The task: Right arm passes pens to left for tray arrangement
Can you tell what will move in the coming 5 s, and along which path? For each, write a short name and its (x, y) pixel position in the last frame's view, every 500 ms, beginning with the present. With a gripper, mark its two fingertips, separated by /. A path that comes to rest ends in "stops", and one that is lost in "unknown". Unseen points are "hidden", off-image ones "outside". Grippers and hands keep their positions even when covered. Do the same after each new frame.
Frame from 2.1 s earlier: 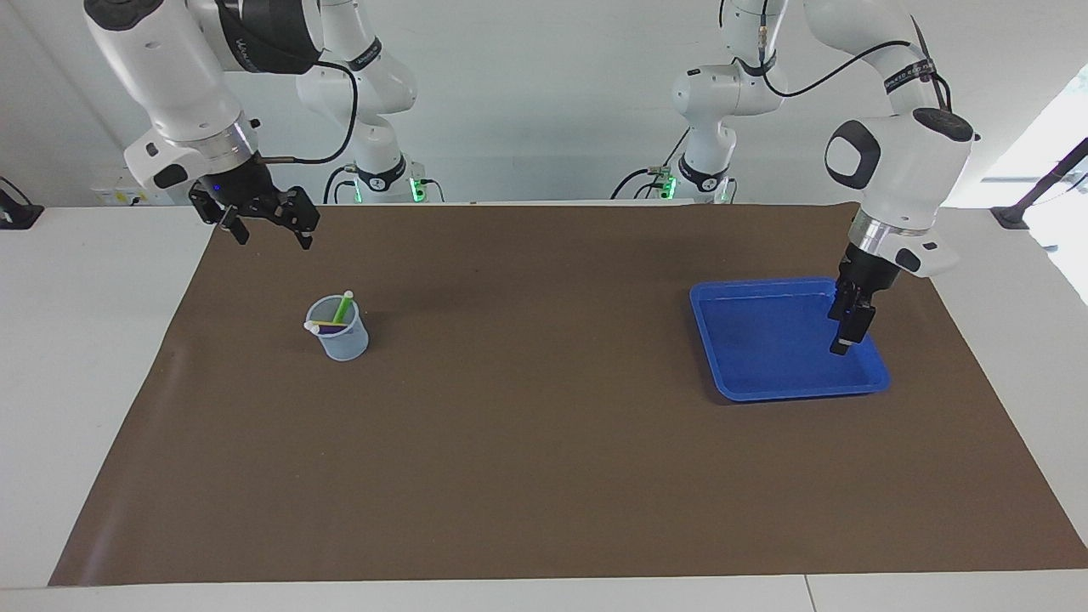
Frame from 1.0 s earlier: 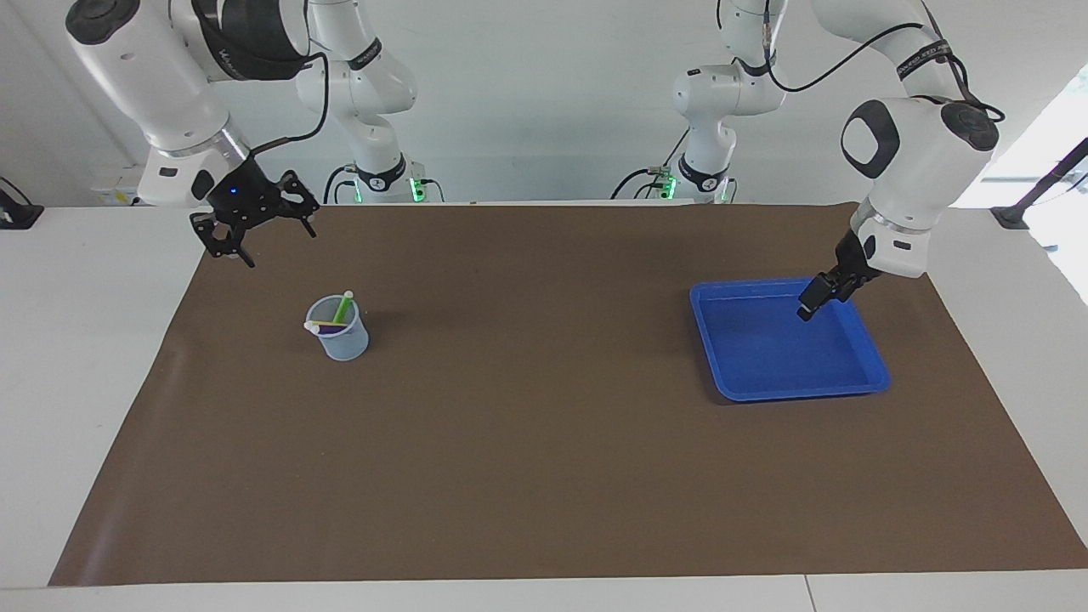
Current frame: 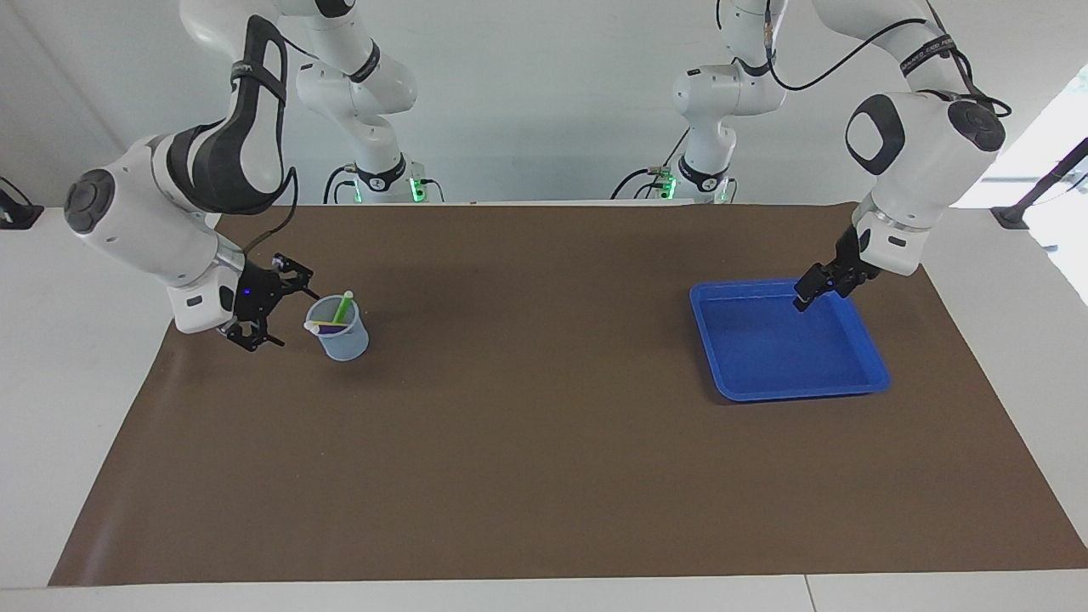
purple pen: (332, 330) (332, 330) (332, 330) (332, 330) (332, 330) (332, 329) (331, 323) (330, 318) (344, 289) (409, 264) (496, 248)
robot's left gripper: (802, 308)/(840, 295) (803, 308)/(841, 295) (803, 308)/(841, 295) (801, 309)/(840, 296) (802, 309)/(840, 297) (802, 309)/(840, 297) (802, 309)/(840, 297) (802, 310)/(840, 297) (783, 315)/(794, 295) (762, 299)/(758, 274) (725, 287)/(714, 255)
robot's right gripper: (284, 344)/(316, 302) (308, 351)/(333, 310) (317, 347)/(336, 314) (318, 343)/(336, 311) (320, 337)/(334, 311) (319, 336)/(333, 311) (325, 327)/(329, 319) (316, 307)/(322, 299) (316, 272)/(324, 266) (403, 261)/(411, 256) (508, 233)/(515, 225)

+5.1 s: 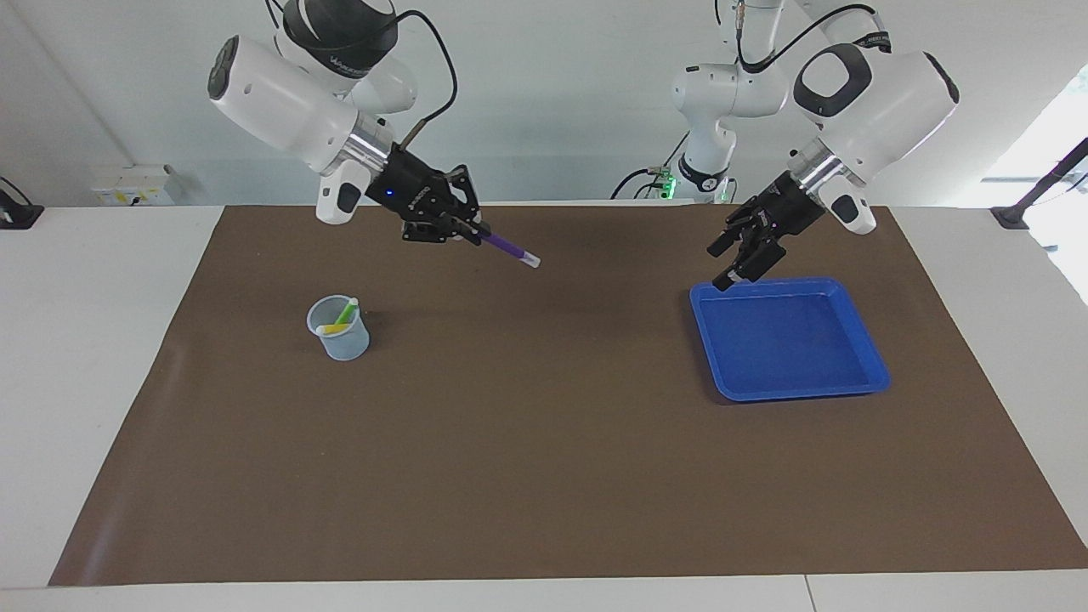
purple pen: (507, 247) (593, 223) (624, 226) (641, 218) (644, 219) (644, 219) (644, 217) (649, 218) (676, 227) (738, 252) (773, 285)
robot's left gripper: (729, 287)/(716, 254) (734, 276)/(709, 237) (692, 253)/(664, 212) (652, 238)/(631, 197) (647, 234)/(633, 208) (646, 232)/(636, 214) (646, 228)/(642, 220) (647, 228)/(643, 220) (674, 238)/(669, 230) (739, 260)/(738, 254) (771, 291)/(775, 287)
robot's right gripper: (518, 229)/(526, 222) (569, 220)/(576, 212) (600, 224)/(608, 217) (618, 214)/(626, 207) (620, 214)/(628, 207) (620, 214)/(628, 207) (621, 215)/(629, 208) (616, 220)/(629, 208) (510, 263)/(559, 231) (413, 285)/(467, 265) (305, 300)/(365, 294)

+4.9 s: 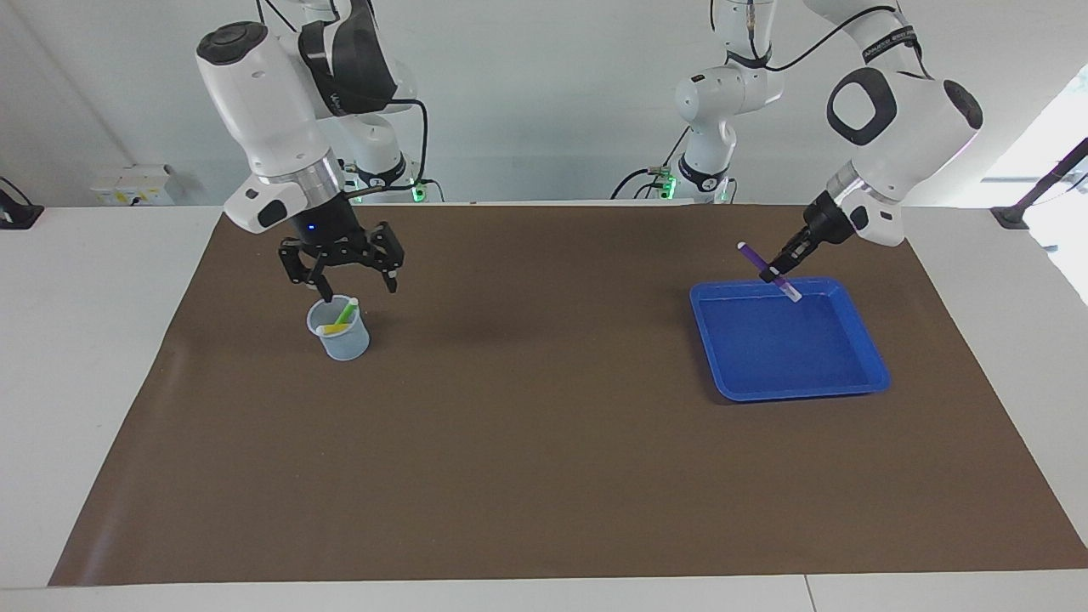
purple pen: (768, 272) (778, 314) (765, 336) (758, 342) stops
yellow pen: (335, 328) (335, 328) (335, 328) (335, 328) (335, 328) (335, 328) (335, 328) (335, 328) (335, 328) (330, 321) (320, 294)
robot's left gripper: (765, 279)/(768, 275) (776, 326)/(783, 323) (757, 344)/(765, 343) (754, 349)/(762, 348) (748, 349)/(766, 346) (740, 348)/(780, 342) (759, 335)/(800, 328) (773, 295)/(810, 282) (756, 267)/(781, 245) (744, 241)/(752, 220) (746, 229)/(732, 207)
robot's right gripper: (337, 298)/(395, 288) (250, 284)/(312, 285) (229, 240)/(292, 243) (235, 231)/(297, 235) (240, 250)/(301, 253) (266, 309)/(320, 313) (289, 334)/(335, 337) (300, 335)/(340, 337) (317, 336)/(327, 337) (306, 330)/(316, 331) (287, 287)/(297, 288)

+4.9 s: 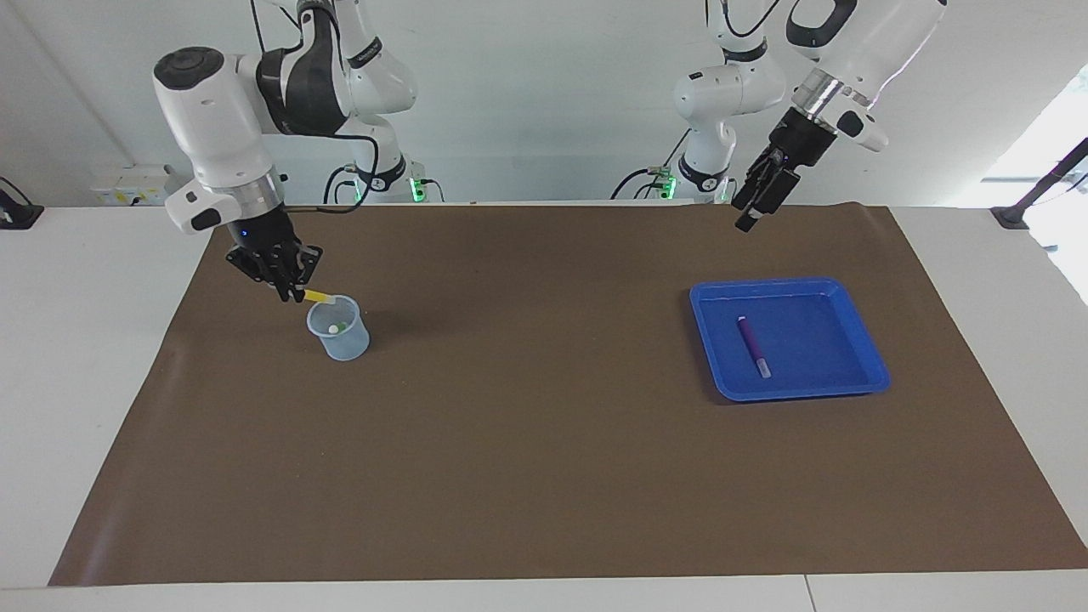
yellow pen: (315, 296) (355, 285) (507, 279) (614, 257) (648, 236) (656, 230) (658, 226) (656, 226) (656, 228) (657, 228) (667, 230)
robot's left gripper: (745, 228)/(734, 208) (757, 232)/(731, 207) (742, 235)/(713, 207) (709, 230)/(680, 202) (685, 244)/(657, 214) (679, 257)/(652, 226) (673, 253)/(652, 226) (664, 248)/(653, 234) stops
robot's right gripper: (285, 290)/(295, 291) (351, 286)/(358, 288) (475, 279)/(480, 283) (574, 257)/(578, 261) (605, 238)/(610, 243) (618, 228)/(623, 232) (618, 228)/(623, 232) (617, 229)/(622, 233) (617, 230)/(623, 234) (618, 230)/(623, 234) (598, 230)/(619, 245)

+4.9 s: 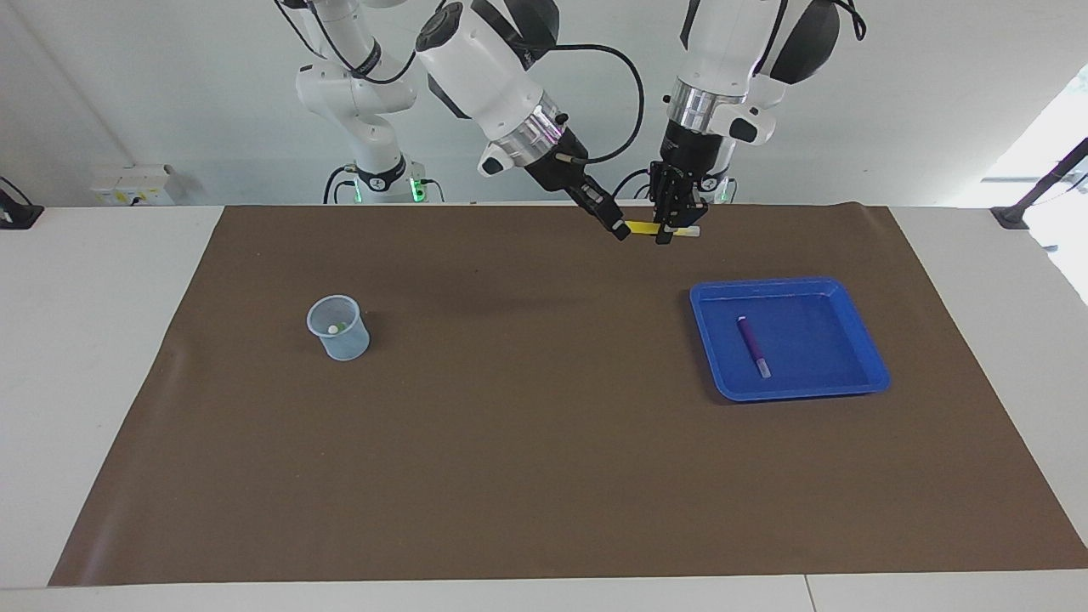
yellow pen: (660, 228) (708, 245) (785, 267) (811, 299) (823, 320) (807, 335) (803, 338) (796, 342) stops
robot's left gripper: (665, 244)/(660, 238) (705, 257)/(701, 251) (800, 286)/(800, 279) (819, 305)/(824, 301) (816, 335)/(823, 333) (802, 345)/(810, 343) (796, 347)/(804, 345) (783, 347)/(817, 341) (782, 346)/(821, 339) (805, 334)/(845, 325) (795, 311)/(825, 290)
robot's right gripper: (606, 228)/(623, 241) (530, 251)/(565, 271) (431, 279)/(478, 292) (344, 297)/(395, 300) (311, 318)/(362, 315) (312, 331)/(346, 326) (313, 334)/(342, 329) (315, 335)/(342, 330) (318, 335)/(344, 330) (318, 335)/(344, 330) (328, 334)/(337, 332)

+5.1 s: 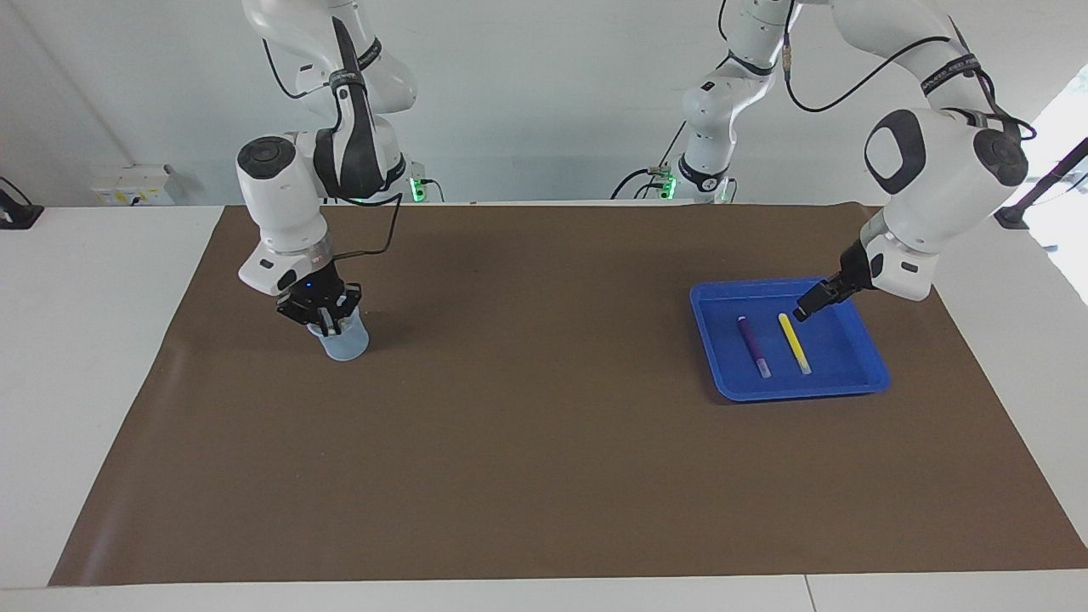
green pen: (333, 330) (328, 323) (325, 284) (366, 278) (482, 254) (585, 217) (621, 207) (643, 197) (651, 190) stops
robot's left gripper: (791, 307)/(820, 284) (744, 273)/(757, 246) (697, 247)/(700, 223) (680, 235)/(671, 216) (685, 233)/(669, 213) (669, 221)/(650, 194) (684, 209)/(657, 180) (667, 204)/(641, 176) (658, 209)/(637, 184) stops
robot's right gripper: (328, 334)/(337, 332) (318, 327)/(328, 326) (306, 279)/(317, 278) (368, 270)/(377, 270) (482, 240)/(488, 242) (557, 210)/(561, 212) (592, 203)/(597, 205) (606, 194)/(611, 196) stops

